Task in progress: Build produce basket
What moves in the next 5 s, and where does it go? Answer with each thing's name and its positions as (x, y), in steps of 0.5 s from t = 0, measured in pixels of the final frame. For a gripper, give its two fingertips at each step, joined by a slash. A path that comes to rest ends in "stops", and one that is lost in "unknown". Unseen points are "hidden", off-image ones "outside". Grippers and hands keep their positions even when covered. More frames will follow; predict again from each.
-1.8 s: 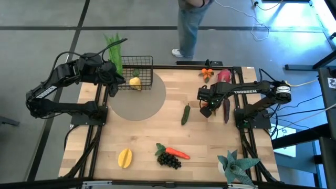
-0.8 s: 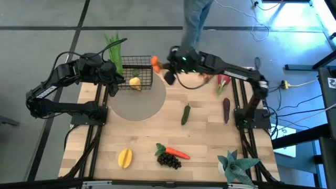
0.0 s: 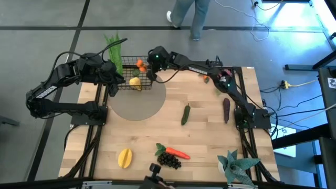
tangerine cluster with leaves: (142, 66) (142, 68) (143, 71) (143, 76) stops
robot's left gripper: (124, 78)/(125, 81) (124, 78)/(125, 81) (124, 78)/(125, 81) (123, 79)/(124, 82) (122, 77)/(123, 79) (120, 78)/(121, 80) (118, 79)/(120, 81) (116, 81)/(118, 83) (116, 81)/(118, 83) (119, 89)/(120, 92) (128, 98)/(128, 101)
robot's right gripper: (148, 67)/(148, 67) (148, 69)/(148, 68) (148, 69)/(149, 68) (147, 68)/(148, 65) (160, 65)/(161, 63) (183, 64)/(185, 61) (183, 84)/(184, 81) (186, 90)/(186, 86) (189, 103)/(190, 100) (185, 131)/(187, 128) (186, 141)/(186, 138)

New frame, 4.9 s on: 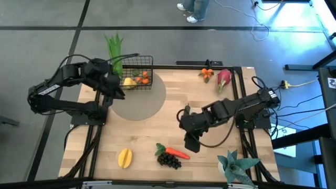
bunch of dark grapes: (169, 161) (169, 161) (169, 161) (169, 161) (169, 161) (169, 161) (169, 161) (168, 160) (167, 159) (154, 142) (140, 107)
robot's left gripper: (125, 95)/(125, 98) (136, 112)/(135, 115) (146, 125)/(145, 127) (158, 143)/(157, 145) (165, 153)/(164, 156) (166, 154)/(165, 157) (166, 157)/(166, 159) (166, 158)/(165, 160) (163, 159)/(163, 159) (158, 139)/(158, 139) (144, 102)/(144, 102)
robot's right gripper: (185, 141)/(186, 137) (187, 120)/(189, 117) (199, 97)/(200, 93) (201, 103)/(202, 99) stops

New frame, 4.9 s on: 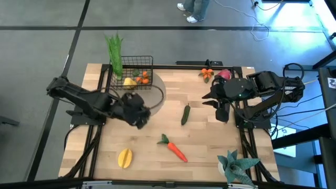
bunch of dark grapes: (141, 112) (136, 86) (134, 67) (138, 64) (143, 66) (145, 68) (145, 70) (145, 74) stops
robot's left gripper: (147, 108)/(147, 108) (137, 76)/(137, 76) (130, 59)/(130, 59) (134, 58)/(134, 58) (145, 60)/(145, 60) (148, 62)/(148, 62) (149, 62)/(151, 63) (150, 60)/(152, 62) (156, 73)/(158, 75) (159, 95)/(160, 97) (157, 104)/(159, 106)
robot's right gripper: (203, 103)/(203, 99) (200, 100)/(200, 95) (196, 101)/(196, 97) (194, 97)/(195, 93) (194, 97)/(195, 93) (194, 97)/(195, 93) (194, 97)/(195, 93) (194, 97)/(195, 93) (201, 99)/(202, 95) (208, 95)/(210, 92) (209, 90)/(211, 87)

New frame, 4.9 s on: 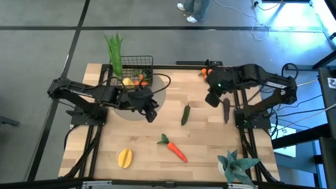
yellow starfruit: (125, 158) (125, 158) (125, 158) hidden (125, 158) hidden hidden (128, 155) (128, 132) (128, 103) (128, 77)
robot's left gripper: (158, 103)/(159, 105) (152, 110)/(153, 113) (140, 126)/(141, 128) (123, 152)/(126, 153) (122, 159)/(125, 160) (123, 157)/(125, 158) (124, 158)/(127, 160) (128, 157)/(128, 157) (131, 137)/(131, 137) (130, 102)/(130, 102) (125, 78)/(125, 78)
robot's right gripper: (208, 90)/(210, 87) (194, 106)/(195, 103) (185, 119)/(186, 115) (186, 120)/(186, 117) (186, 123)/(186, 119) (186, 123)/(185, 119) (186, 123)/(185, 119) (186, 123)/(185, 119) (185, 121)/(185, 117) stops

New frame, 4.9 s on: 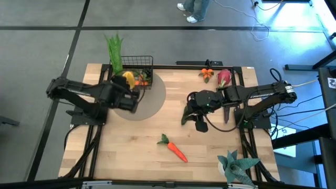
yellow starfruit: (128, 80) (129, 67) (133, 62) (135, 66) (136, 70) (135, 73) stops
robot's left gripper: (127, 81)/(127, 81) (127, 68)/(127, 68) (129, 62)/(129, 62) (135, 65)/(135, 65) (137, 69)/(138, 69) (136, 68)/(139, 70) (138, 66)/(141, 68) (145, 92)/(147, 95) (143, 116)/(143, 120) stops
robot's right gripper: (185, 120)/(184, 116) (184, 118)/(183, 115) (184, 118)/(183, 115) (183, 117)/(183, 114) (183, 117)/(182, 114) (183, 117)/(182, 114) (189, 114)/(189, 110) (190, 116)/(190, 112) (181, 124)/(182, 121) (170, 136)/(171, 133) (165, 139)/(165, 136)

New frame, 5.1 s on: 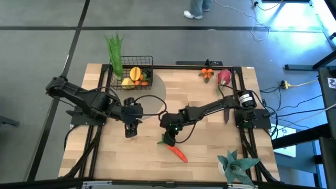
carrot with green leaves: (173, 148) (173, 148) (173, 148) (173, 148) (172, 148) (172, 148) (172, 148) (171, 148) (171, 148) (173, 145) (167, 129)
robot's right gripper: (164, 140)/(165, 137) (163, 138)/(164, 135) (163, 140)/(164, 137) (163, 142)/(163, 140) (161, 140)/(161, 140) (162, 142)/(162, 141) (161, 143)/(162, 140) (161, 144)/(162, 141) (162, 144)/(162, 141) (162, 140)/(162, 140) (157, 127)/(157, 127)

